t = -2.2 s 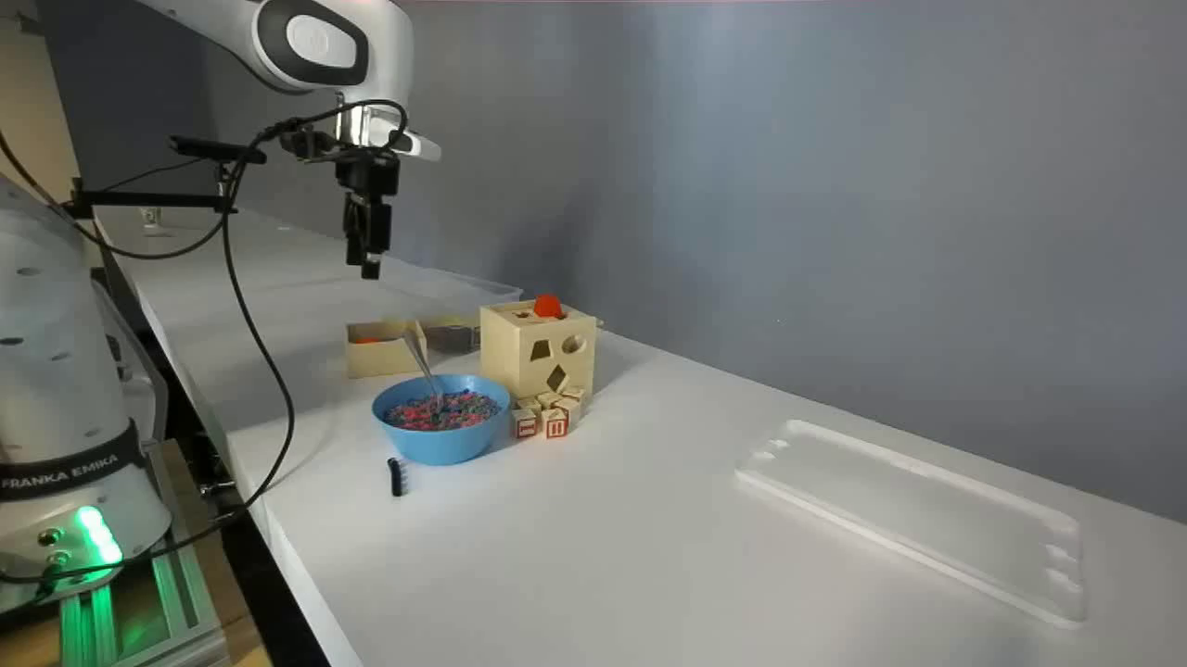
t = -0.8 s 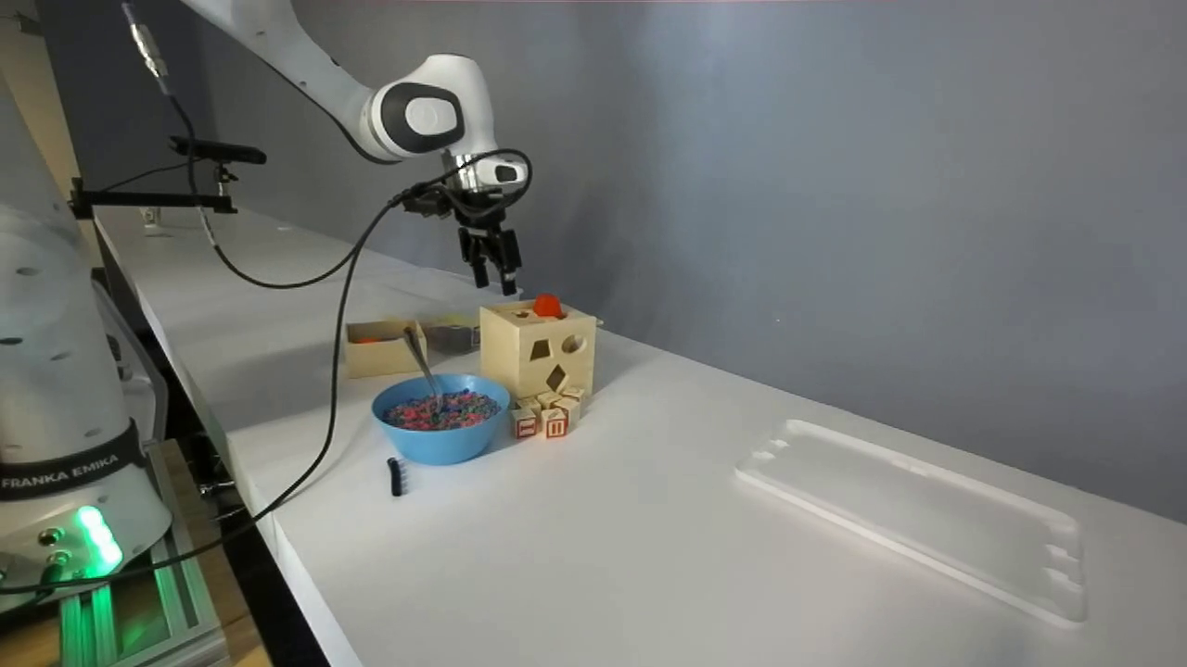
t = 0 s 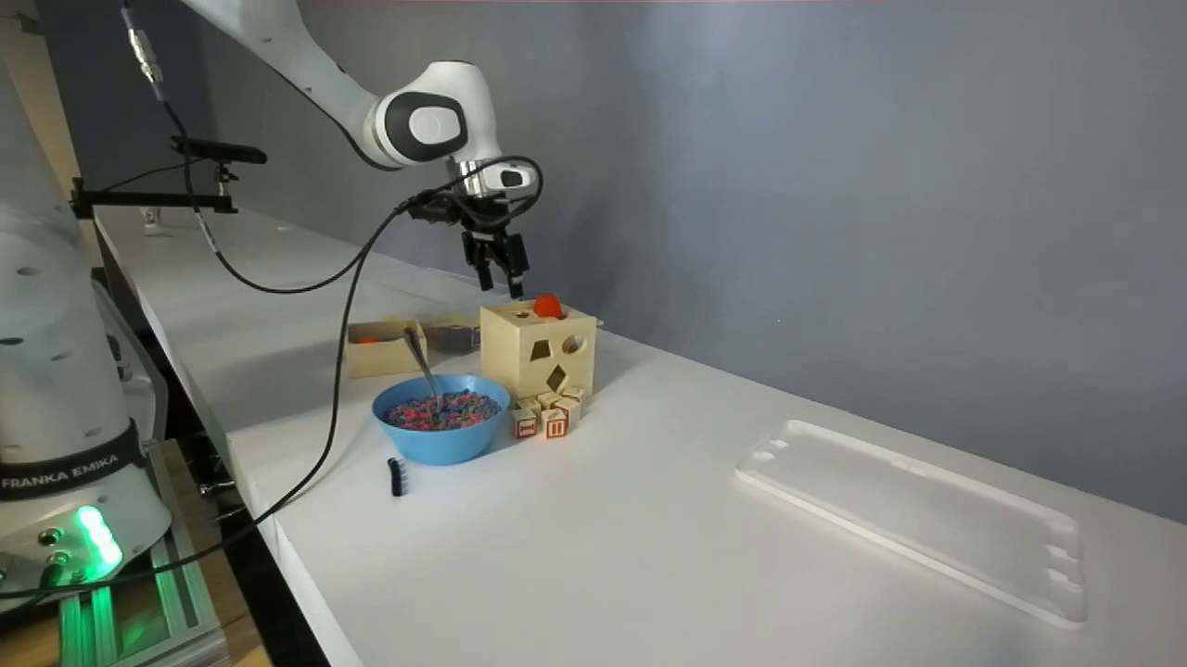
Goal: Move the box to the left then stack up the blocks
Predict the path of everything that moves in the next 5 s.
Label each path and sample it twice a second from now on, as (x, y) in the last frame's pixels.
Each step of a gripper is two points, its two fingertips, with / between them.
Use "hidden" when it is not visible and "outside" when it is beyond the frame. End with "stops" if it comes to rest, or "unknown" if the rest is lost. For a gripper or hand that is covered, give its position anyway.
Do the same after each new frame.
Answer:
wooden shape sorter box: (538, 352) (538, 352) (539, 351) (547, 349) (568, 346) (580, 343) (571, 338) (563, 333) stops
gripper: (517, 295)/(490, 289) (522, 307)/(495, 300) (518, 305)/(507, 302) (515, 304)/(511, 303) (544, 304)/(539, 304) (553, 297)/(548, 296) (535, 281)/(531, 280) (539, 288)/(535, 288) (548, 280)/(533, 277) (547, 259)/(522, 254) (555, 321)/(534, 308)

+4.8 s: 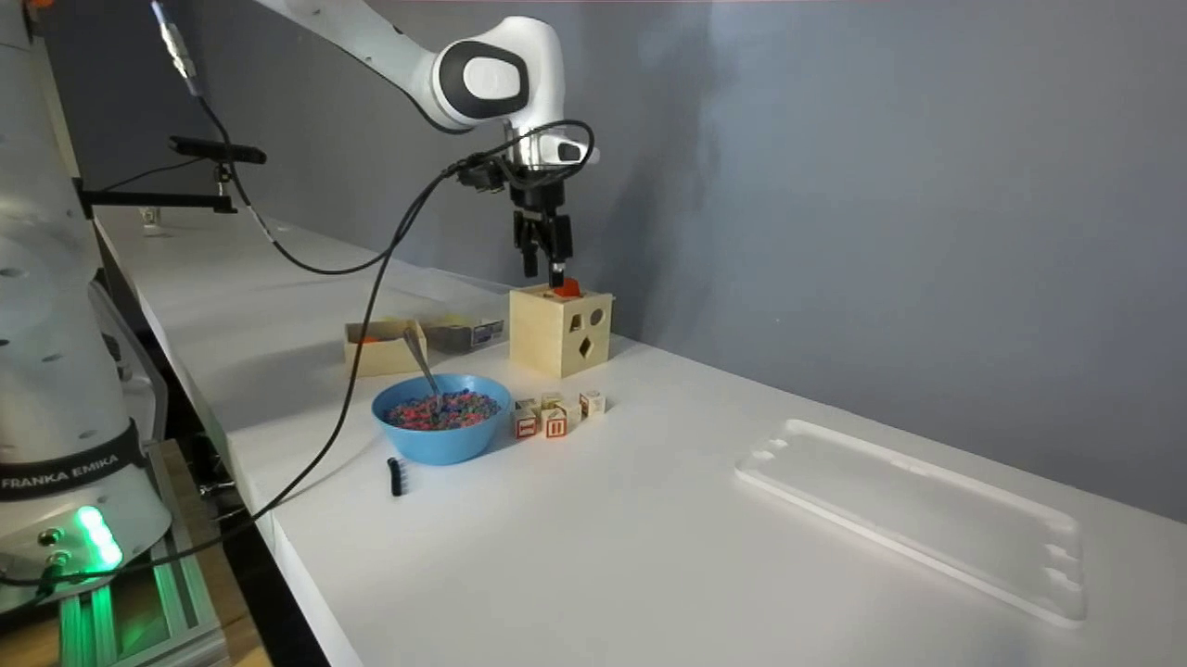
gripper: (557, 287)/(534, 279) (554, 332)/(533, 319) (561, 362)/(534, 351) (563, 392)/(535, 379) (576, 406)/(547, 392) (576, 411)/(542, 392) (577, 411)/(542, 392) (586, 420)/(560, 398) (574, 430)/(553, 404) stops

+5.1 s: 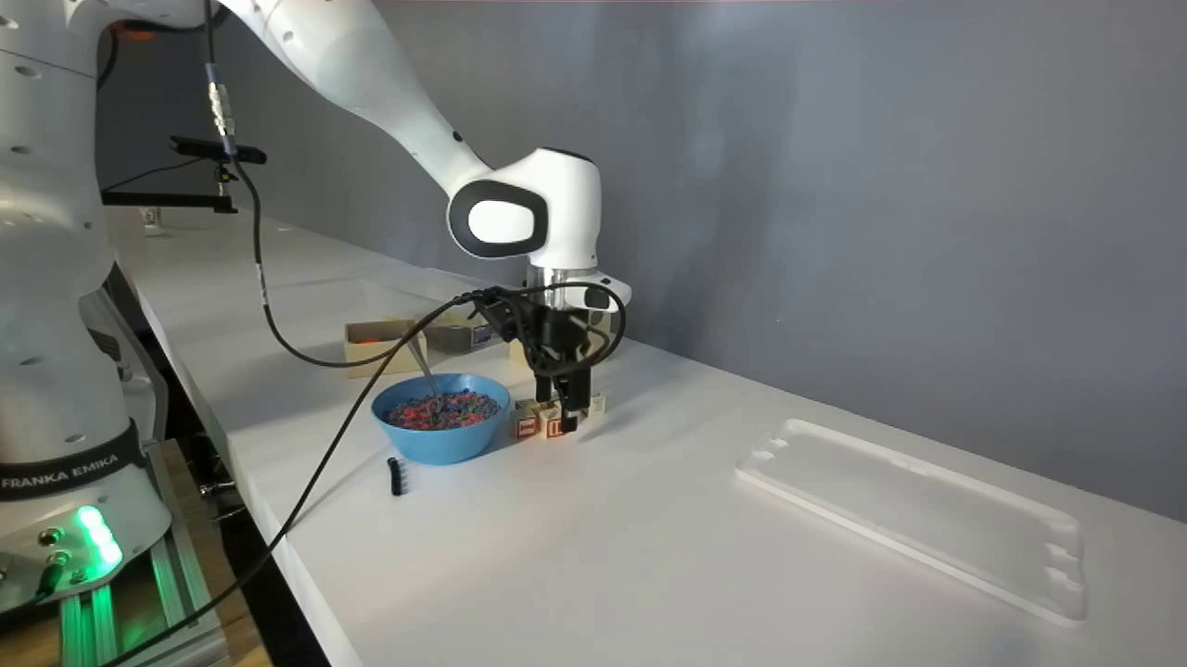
wooden letter block: (555, 422) (555, 422) (560, 428) (562, 409) (560, 372) (555, 371) (552, 387) stops
gripper: (568, 429)/(544, 402) (566, 439)/(543, 414) (575, 437)/(564, 427) (575, 419)/(564, 410) (574, 380)/(562, 372) (566, 377)/(556, 371) (562, 396)/(552, 389) (567, 392)/(558, 385) (569, 394)/(560, 388) (568, 395)/(559, 388) (571, 395)/(552, 382)

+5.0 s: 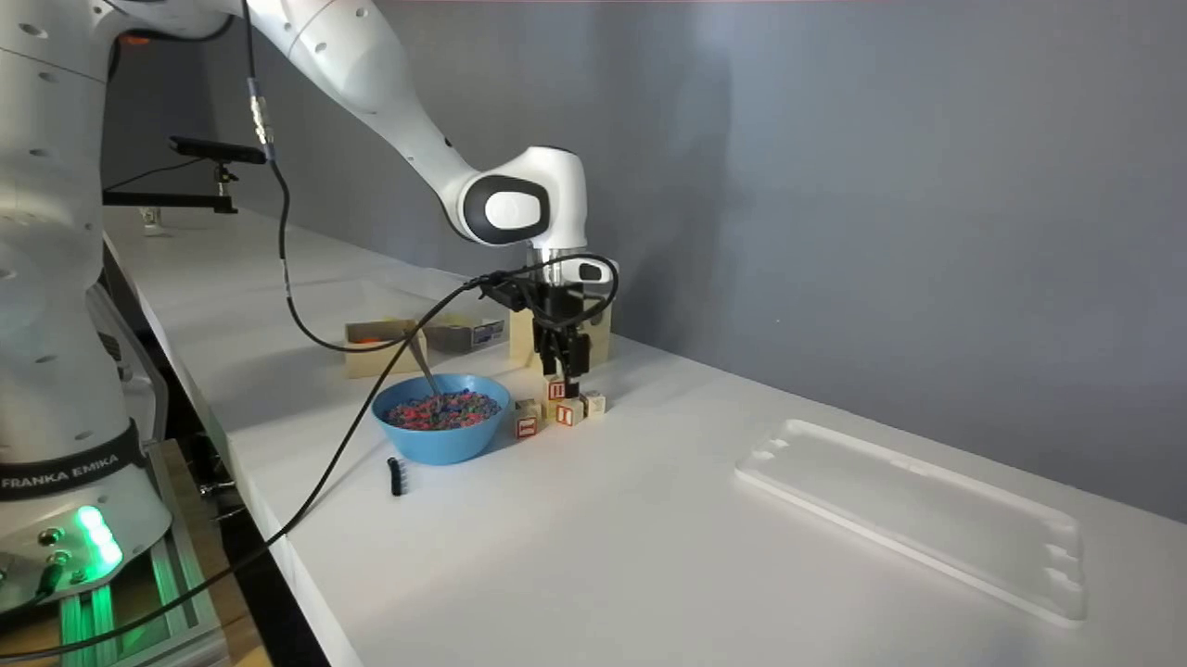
blue bowl of colorful cereal with spoon: (441, 419) (441, 419) (441, 419) (441, 419) (441, 419) (441, 419) (441, 419) (444, 408) (450, 386) (451, 374) (451, 369)
gripper: (571, 395)/(552, 382) (577, 374)/(553, 358) (548, 354)/(515, 339) (503, 371)/(458, 354) (492, 392)/(435, 379) (508, 402)/(457, 386) (514, 432)/(479, 413) (499, 424)/(488, 417) (493, 406)/(486, 402) (492, 387)/(486, 384) (492, 383)/(483, 379)

